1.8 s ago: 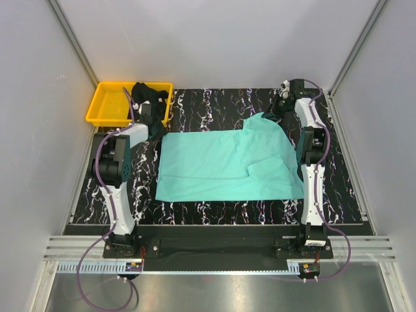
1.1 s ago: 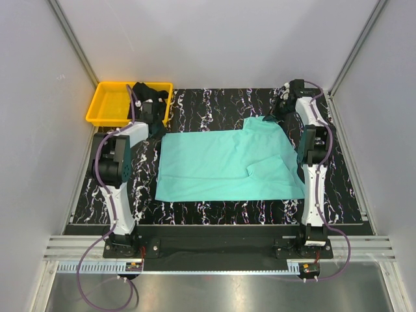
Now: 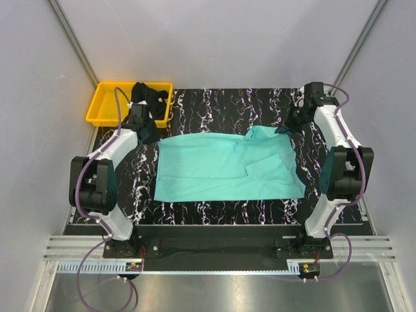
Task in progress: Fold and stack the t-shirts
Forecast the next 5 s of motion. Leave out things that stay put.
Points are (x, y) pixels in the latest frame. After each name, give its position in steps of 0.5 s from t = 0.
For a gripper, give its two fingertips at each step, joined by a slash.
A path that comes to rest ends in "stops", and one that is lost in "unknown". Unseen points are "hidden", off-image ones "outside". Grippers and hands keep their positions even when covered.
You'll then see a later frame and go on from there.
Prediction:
turquoise t-shirt: (231, 166) (231, 175) (231, 176) (230, 177) stops
robot's left gripper: (158, 139)/(158, 139) (157, 155)/(157, 155) (157, 165)/(157, 165) (157, 165)/(157, 165) (156, 170)/(156, 170) (156, 175)/(156, 175) (148, 169)/(155, 166) (170, 173)/(172, 172) (170, 178)/(172, 177) (167, 176)/(171, 174) (167, 170)/(171, 168)
robot's right gripper: (276, 133)/(276, 133) (280, 154)/(280, 154) (283, 162)/(283, 162) (283, 170)/(283, 170) (284, 173)/(284, 173) (284, 177)/(284, 177) (282, 168)/(290, 173) (261, 157)/(264, 161) (257, 172)/(258, 174) (256, 181)/(258, 183) (258, 168)/(261, 172)

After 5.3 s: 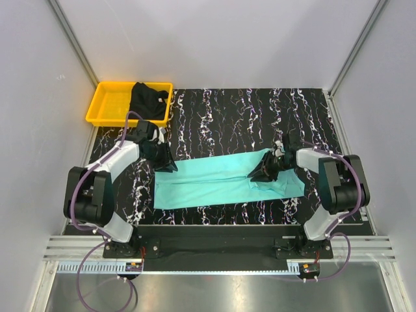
turquoise t-shirt: (230, 179) (230, 179) (230, 179) (230, 177) (231, 168) (233, 162) (235, 159) (243, 168) (233, 156) (225, 154) (225, 154)
robot's left gripper: (172, 170)/(177, 169) (172, 170)/(179, 168) (172, 171)/(181, 168) (171, 169)/(183, 166) (173, 171)/(187, 169) (185, 169)/(202, 173) (191, 186)/(207, 191) (219, 206)/(236, 209) (201, 175)/(215, 172) (187, 179)/(201, 175) (181, 188)/(193, 184)
robot's right gripper: (249, 176)/(251, 179) (251, 165)/(258, 174) (263, 170)/(277, 187) (260, 166)/(271, 182) (260, 154)/(274, 167) (263, 115)/(281, 121) (268, 129)/(288, 135) (253, 135)/(271, 139) (239, 127)/(256, 128) (224, 124)/(241, 121) (212, 165)/(223, 164)

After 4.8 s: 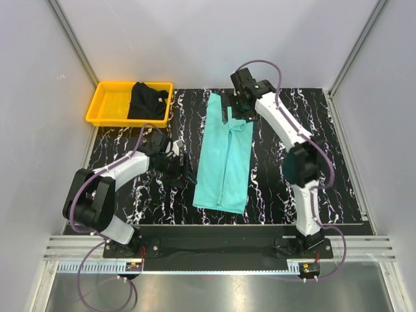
turquoise t-shirt: (225, 154) (225, 154) (225, 154) (225, 154) (225, 154) (225, 154) (225, 155) (223, 159) (222, 164) (222, 146) (221, 136)
robot's left gripper: (183, 186)/(196, 182) (180, 195)/(192, 190) (184, 196)/(197, 190) (190, 196)/(200, 193) (193, 198)/(200, 196) (194, 200)/(200, 198) (195, 203)/(198, 202) (197, 211)/(197, 211) (197, 221)/(197, 221) (203, 156)/(203, 156) (198, 142)/(198, 142)
robot's right gripper: (225, 123)/(245, 122) (220, 189)/(220, 189) (218, 202)/(218, 202) (223, 191)/(234, 195) (241, 205)/(252, 212) (238, 207)/(247, 213) (239, 208)/(244, 210) (245, 212)/(245, 212) (250, 221)/(250, 221) (247, 166)/(247, 166) (246, 144)/(246, 144)

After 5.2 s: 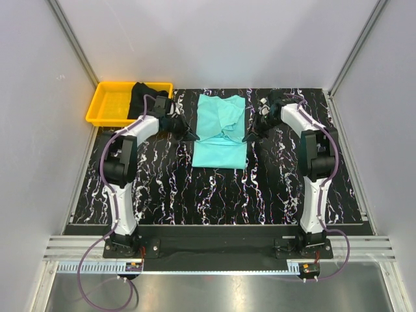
turquoise t-shirt: (220, 133) (220, 131) (220, 136) (220, 163) (221, 175) (221, 169) (220, 166) (220, 164) stops
robot's left gripper: (199, 138)/(199, 138) (200, 137)/(200, 137) (195, 165)/(195, 165) (189, 204)/(189, 204) (185, 211)/(185, 211) (199, 176)/(199, 176) (197, 167)/(197, 167) (197, 165)/(197, 165) (188, 159)/(198, 154) (192, 167)/(200, 165) (205, 174)/(212, 172)
robot's right gripper: (244, 142)/(244, 142) (243, 140)/(243, 140) (246, 163)/(246, 163) (246, 210)/(246, 210) (252, 222)/(252, 222) (247, 180)/(247, 180) (246, 169)/(246, 169) (244, 167)/(244, 167) (243, 151)/(251, 157) (237, 163)/(240, 165) (228, 176)/(229, 176)

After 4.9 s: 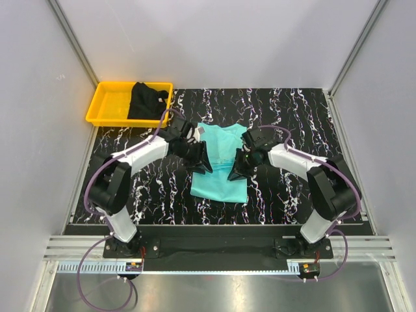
robot's left gripper: (205, 172)/(211, 171) (206, 171)/(214, 168) (205, 167)/(212, 164) (193, 166)/(198, 165) (191, 182)/(191, 182) (195, 184)/(195, 184) (196, 191)/(196, 191) (193, 199)/(193, 199) (188, 191)/(189, 190) (188, 183)/(189, 183) (197, 199)/(197, 199)
robot's right gripper: (229, 179)/(230, 179) (227, 159)/(229, 160) (226, 156)/(231, 158) (214, 171)/(220, 174) (210, 174)/(214, 177) (203, 178)/(207, 180) (197, 178)/(200, 180) (195, 181)/(196, 183) (199, 176)/(203, 178) (213, 193)/(217, 195) (233, 207)/(235, 208)

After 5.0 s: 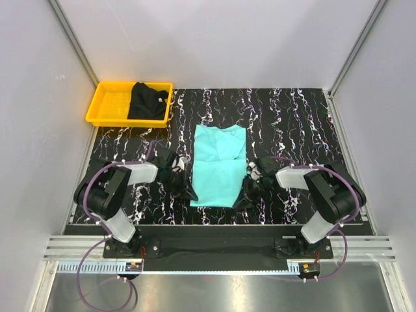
robot's left gripper: (197, 199)/(197, 199) (200, 186)/(202, 185) (201, 173)/(202, 172) (196, 167)/(199, 166) (196, 199)/(198, 198) (195, 200)/(198, 199) (201, 197)/(203, 196) (195, 191)/(199, 189) (202, 163)/(203, 162) (200, 165)/(201, 164) (192, 159)/(195, 158)
robot's right gripper: (233, 207)/(235, 208) (239, 203)/(241, 204) (237, 167)/(237, 167) (248, 167)/(249, 169) (227, 197)/(229, 198) (240, 197)/(243, 200) (230, 201)/(234, 204) (242, 194)/(247, 197) (242, 163)/(244, 166) (247, 164)/(249, 167) (254, 155)/(260, 159)

